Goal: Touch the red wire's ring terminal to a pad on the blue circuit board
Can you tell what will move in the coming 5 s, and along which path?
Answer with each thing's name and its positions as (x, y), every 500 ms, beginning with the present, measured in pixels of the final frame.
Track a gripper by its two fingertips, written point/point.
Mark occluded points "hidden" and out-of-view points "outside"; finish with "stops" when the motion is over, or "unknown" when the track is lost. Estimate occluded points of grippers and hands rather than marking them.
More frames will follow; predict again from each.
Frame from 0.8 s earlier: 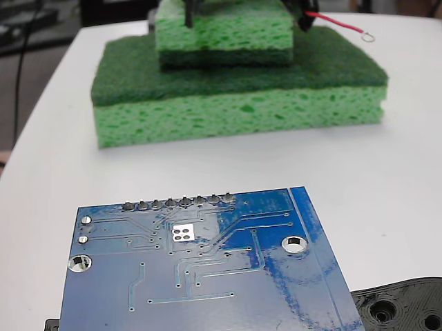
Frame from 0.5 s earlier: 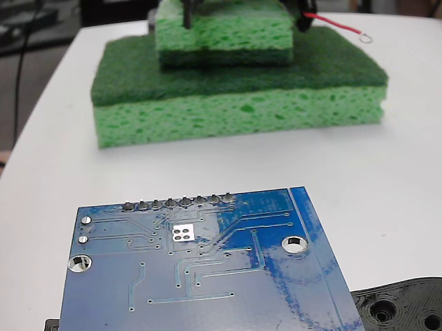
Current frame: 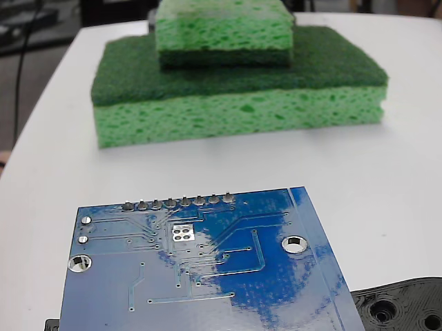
red wire with ring terminal: hidden hidden (137, 137) (146, 160) (157, 190) (161, 195) (162, 196) (171, 101) hidden hidden hidden
black robot gripper: outside outside (0, 103)/(133, 110) (2, 121)/(139, 129) (4, 142)/(147, 152) (5, 146)/(150, 157) (6, 147)/(151, 157) outside outside outside outside

